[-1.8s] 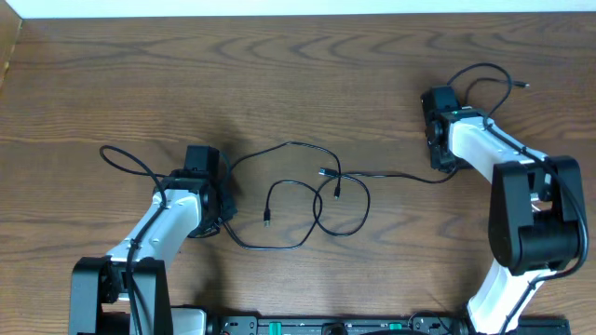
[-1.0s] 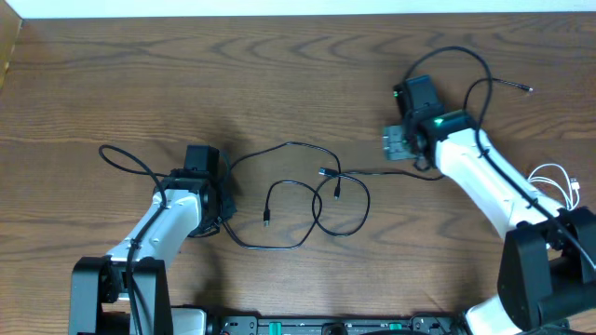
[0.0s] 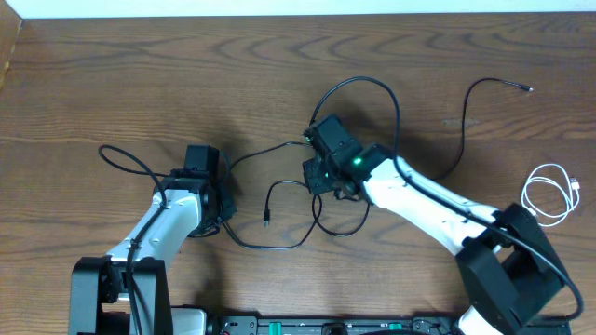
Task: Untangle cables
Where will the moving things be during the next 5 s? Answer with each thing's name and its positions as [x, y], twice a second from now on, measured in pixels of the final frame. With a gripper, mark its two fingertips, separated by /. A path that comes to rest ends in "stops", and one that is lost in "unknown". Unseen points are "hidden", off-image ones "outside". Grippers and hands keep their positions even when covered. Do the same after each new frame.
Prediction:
robot's left gripper: [210, 220]/[219, 214] [210, 220]/[220, 214] [210, 220]/[220, 214] [209, 220]/[220, 214] [207, 221]/[220, 213] [207, 221]/[220, 213] [207, 221]/[220, 213] [207, 221]/[220, 213] [207, 221]/[220, 213] [194, 226]/[231, 205] [194, 226]/[231, 205]
robot's right gripper: [311, 176]/[319, 174] [314, 182]/[314, 182] [312, 183]/[312, 183] [311, 181]/[311, 181] [306, 183]/[317, 181] [303, 189]/[311, 188] [306, 189]/[306, 189] [301, 190]/[313, 188] [307, 189]/[307, 189] [308, 189]/[308, 189] [318, 186]/[318, 186]

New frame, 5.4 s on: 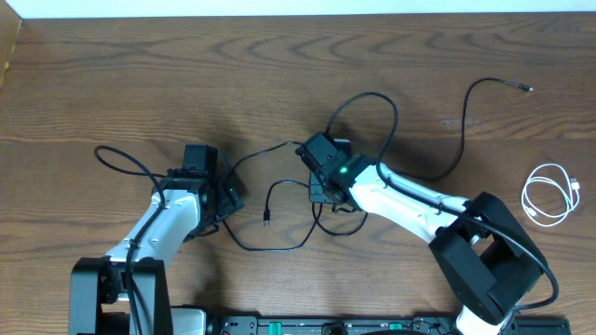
black cable with small plugs: [280, 195] [280, 195] [281, 194] [283, 192] [285, 191] [285, 190] [287, 190] [288, 187] [289, 183] stops
black USB cable with large plug: [406, 169] [405, 168] [402, 159] [395, 145] [392, 141] [382, 145] [356, 153] [371, 138] [387, 123] [407, 109] [435, 99]
robot's right gripper: [327, 189]/[327, 189] [306, 187]/[336, 192] [308, 180]/[308, 180] [310, 177]/[310, 177] [310, 169]/[310, 169] [294, 173]/[294, 173] [278, 192]/[278, 192] [327, 154]/[327, 154] [340, 149]/[340, 149] [356, 143]/[356, 143] [380, 138]/[380, 138]

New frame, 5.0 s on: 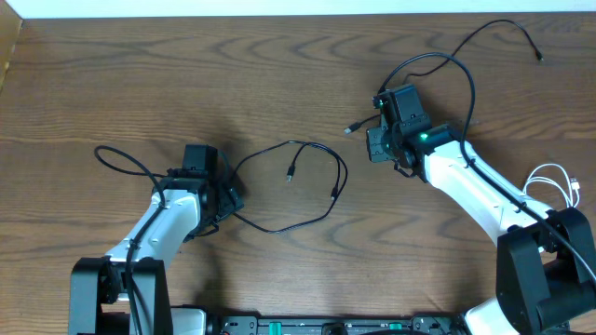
black USB cable with large plug: [435, 99] [447, 94] [440, 97] [440, 97] [440, 97] [441, 99] [448, 101] [458, 107] [472, 118] [481, 124] [487, 128]
robot's right gripper: [380, 138]/[380, 138] [399, 136]/[399, 136] [376, 140]/[376, 140] [371, 139]/[394, 136] [391, 143]/[418, 140] [420, 145]/[449, 144] [451, 150]/[463, 150] [479, 161]/[479, 161] [517, 183]/[517, 183] [535, 181]/[536, 182] [530, 170]/[533, 175]

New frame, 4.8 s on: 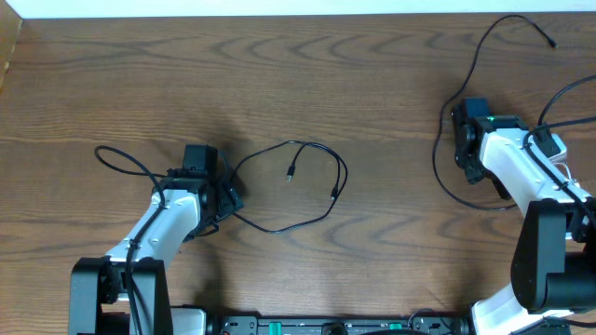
black USB cable with large plug: [487, 128] [487, 128] [487, 128] [488, 128] [490, 128] [492, 128] [494, 136] [491, 146] [506, 149] [536, 183] [544, 206]
robot's right gripper: [533, 176]/[536, 180] [484, 131]/[504, 148] [435, 124]/[477, 140] [422, 133]/[462, 145] [420, 118]/[453, 129] [446, 120]/[456, 125] [452, 133]/[452, 133] [471, 111]/[471, 111] [539, 93]/[539, 93] outside outside

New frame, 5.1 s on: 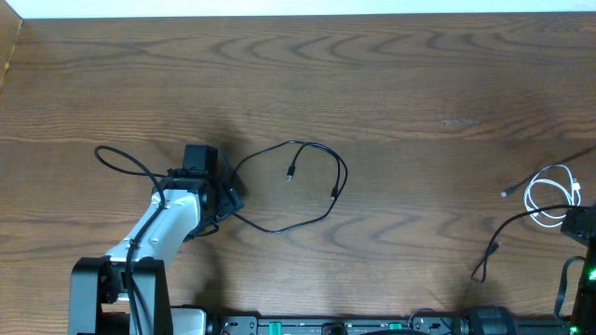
black USB cable with large plug: [544, 209] [549, 237] [532, 221] [515, 204] [507, 195] [505, 191] [504, 188] [501, 176] [499, 160] stops
robot's right gripper: outside outside outside [587, 140]/[587, 140] [542, 134]/[544, 136] [501, 118]/[535, 138] [490, 139]/[504, 147] [483, 128]/[483, 128] [474, 97]/[476, 99] [470, 106]/[505, 126] [474, 126]/[501, 139]

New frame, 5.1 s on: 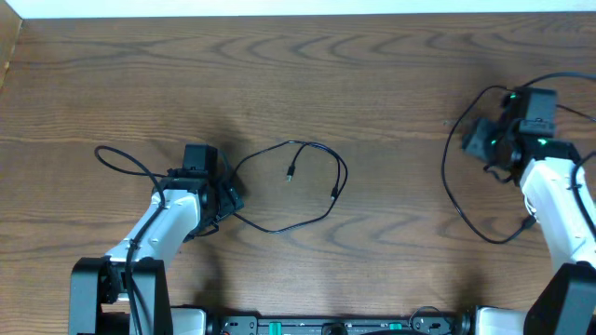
black USB cable with large plug: [498, 155] [498, 155] [501, 156] [505, 153] [509, 148] stops
robot's right gripper: [465, 136]/[488, 147] [448, 181]/[462, 183] [450, 194]/[459, 194] [458, 193]/[458, 193] [466, 172]/[468, 172] [439, 167]/[480, 167] [426, 150]/[469, 149] [417, 152]/[458, 149] [414, 147]/[455, 143] [402, 144]/[441, 140] [369, 147]/[400, 139]

